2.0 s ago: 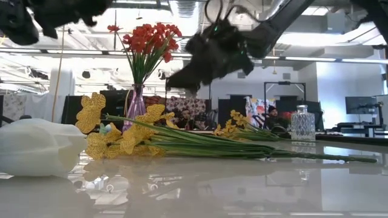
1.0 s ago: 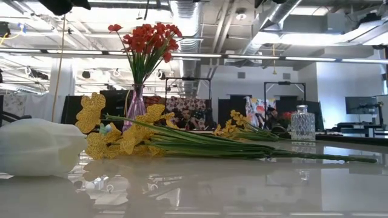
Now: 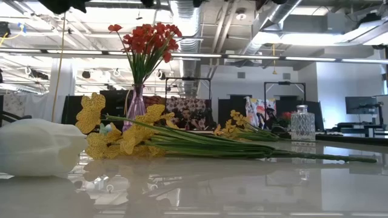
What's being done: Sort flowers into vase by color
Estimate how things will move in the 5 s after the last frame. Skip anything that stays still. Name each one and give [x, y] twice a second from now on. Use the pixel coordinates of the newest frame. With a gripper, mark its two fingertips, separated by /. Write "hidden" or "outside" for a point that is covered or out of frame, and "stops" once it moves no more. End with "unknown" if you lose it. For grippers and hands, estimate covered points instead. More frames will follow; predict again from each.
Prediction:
purple glass vase: [136, 111] [136, 111] [136, 111] [137, 111] [137, 111] [138, 111] [138, 111] [139, 111] [141, 111] [144, 111] [146, 111]
orange tulip: hidden hidden [173, 10] [173, 11] [174, 11] [174, 12] [175, 15] [159, 21] [154, 37] [160, 48] [164, 50]
robot's left gripper: outside outside [98, 32]/[102, 25] [100, 85]/[107, 82] [132, 99]/[136, 97] [144, 102]/[148, 100] stops
robot's right gripper: outside [176, 9]/[177, 9] [158, 31]/[158, 31] [161, 33]/[161, 33] [162, 35]/[162, 35] [161, 35]/[161, 35] [157, 43]/[158, 43] [145, 54]/[145, 55] [142, 77]/[143, 77] [145, 76]/[148, 78] [168, 65]/[171, 69]

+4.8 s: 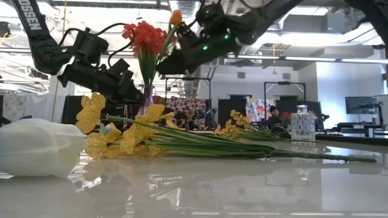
orange tulip: [164, 50] [165, 50] [164, 49] [156, 57] [153, 59] [151, 58] stops
robot's left gripper: [145, 103]/[148, 101] [145, 105]/[148, 103] [143, 108]/[146, 107] [143, 108]/[146, 106] [144, 108]/[146, 106] [132, 97]/[134, 95] [87, 95]/[91, 88] [5, 102]/outside outside outside outside
robot's right gripper: [155, 68]/[159, 73] [166, 43]/[170, 48] [165, 40]/[167, 41] [157, 61]/[157, 61] [161, 57]/[164, 61] [210, 44]/[208, 54] [244, 39]/[233, 53] [251, 41]/[235, 55] [246, 39]/[231, 53] [245, 41]/[230, 53] [247, 42]/[232, 55]

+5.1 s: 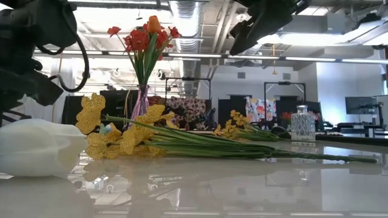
coral red tulip: [67, 131] hidden [74, 105] [94, 107] [122, 109] [124, 111] [124, 111] [211, 7] hidden [176, 2] [174, 2]
robot's left gripper: outside outside [107, 77]/[107, 77] [153, 102]/[153, 102] [157, 96]/[157, 96] [157, 101]/[157, 101] [165, 70]/[162, 57] [167, 20]/[165, 14] outside [178, 8]/[176, 4] [168, 0]/outside
robot's right gripper: [248, 42]/[232, 55] [249, 43]/[233, 55] [262, 44]/[242, 57] [243, 44]/[214, 39] [197, 100]/[180, 84] [187, 96]/[183, 92] [205, 94]/[205, 93] [225, 33]/[224, 33] [180, 9]/[180, 10] [178, 15]/[178, 16] [178, 18]/[178, 18]

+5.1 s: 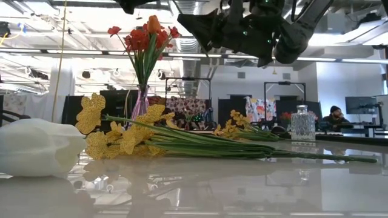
purple glass vase: [142, 111] [142, 111] [142, 111] [142, 111] [142, 111] [142, 111] [142, 111] [147, 111] [154, 111] [159, 111] [163, 111]
red flower bunch: [144, 57] [144, 57] [144, 57] [144, 57] [144, 57] [144, 57] [144, 57] [150, 58] [156, 59] [161, 60] [166, 61]
orange tulip: [149, 57] [149, 57] [149, 57] [149, 57] [149, 57] [149, 57] [149, 57] [154, 58] [161, 59] [166, 60] [170, 61]
coral red tulip: [173, 2] [173, 2] [173, 2] [138, 3] [109, 11] [104, 22] [118, 27] [125, 27] [128, 26] [132, 24] [137, 23]
robot's left gripper: outside outside outside outside [113, 7]/[113, 7] [108, 24]/[108, 24] [122, 29]/[122, 29] [133, 25]/[133, 25] [130, 26]/[130, 26] [132, 27]/[132, 27] [139, 19]/[139, 19]
robot's right gripper: [178, 18]/[178, 19] [177, 18]/[177, 19] [177, 18]/[177, 19] [185, 15]/[179, 24] [188, 29]/[180, 41] [188, 31]/[180, 43] [188, 27]/[179, 40] [188, 26]/[178, 39] [188, 28]/[179, 41] [187, 39]/[178, 50] [175, 91]/[178, 95]

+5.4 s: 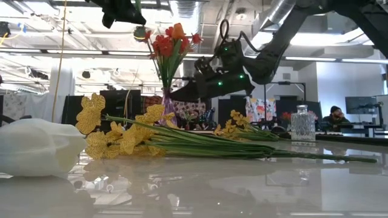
red flower bunch: [169, 62] [169, 63] [168, 63] [168, 62] [167, 59] [167, 58] [168, 57] [170, 53] [173, 48] [174, 45] [170, 48]
orange tulip: [173, 62] [173, 62] [173, 63] [173, 62] [166, 60] [164, 58] [168, 57] [169, 54] [170, 51] [170, 49] [167, 51]
coral red tulip: [141, 21] [143, 25] [145, 29] [145, 32] [145, 33] [146, 34] [146, 40] [147, 43] [148, 41] [148, 39] [145, 35]
robot's left gripper: [145, 23]/[145, 23] [149, 26]/[149, 26] [150, 33]/[150, 33] [149, 38]/[149, 38] [149, 39]/[149, 39] [149, 40]/[149, 40] [148, 43]/[148, 43] [146, 45]/[146, 45] [148, 33]/[148, 33] [152, 41]/[152, 41] [148, 36]/[148, 36]
robot's right gripper: [168, 96]/[171, 99] [164, 92]/[168, 93] [163, 90]/[167, 91] [163, 92]/[168, 93] [161, 91]/[165, 92] [161, 91]/[165, 92] [158, 90]/[161, 91] [159, 91]/[162, 92] [158, 90]/[161, 91] [154, 87]/[157, 89] [158, 94]/[161, 95]

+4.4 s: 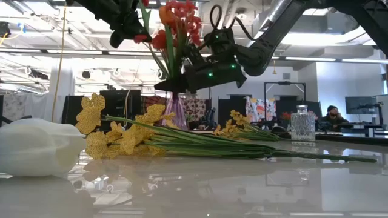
purple glass vase: [175, 110] [167, 112] [167, 111] [167, 111] [171, 112] [176, 112] [166, 111] [159, 111] stops
red flower bunch: [175, 44] [170, 50] [170, 44] [171, 45] [173, 45] [176, 46] [170, 46] [162, 49] [159, 50] stops
orange tulip: [171, 48] [168, 51] [164, 48] [164, 48] [168, 49] [172, 50] [162, 51] stops
coral red tulip: [149, 39] [145, 35] [145, 34] [150, 33] [155, 35] [159, 36] [153, 31] [149, 26] [144, 18] [141, 7] [136, 5]
robot's left gripper: [151, 41]/[151, 41] [149, 35]/[149, 35] [149, 37]/[149, 37] [155, 37]/[155, 37] [160, 42]/[160, 42] [161, 39]/[161, 39] [157, 35]/[157, 35] [153, 30]/[153, 30] [144, 16]/[144, 16] outside outside
robot's right gripper: [154, 87]/[157, 88] [159, 94]/[161, 95] [157, 92]/[158, 93] [157, 90]/[158, 92] [157, 91]/[159, 93] [159, 89]/[162, 96] [174, 86]/[175, 94] [177, 99]/[177, 106] [173, 93]/[173, 100] [173, 92]/[172, 100] [169, 87]/[169, 95]

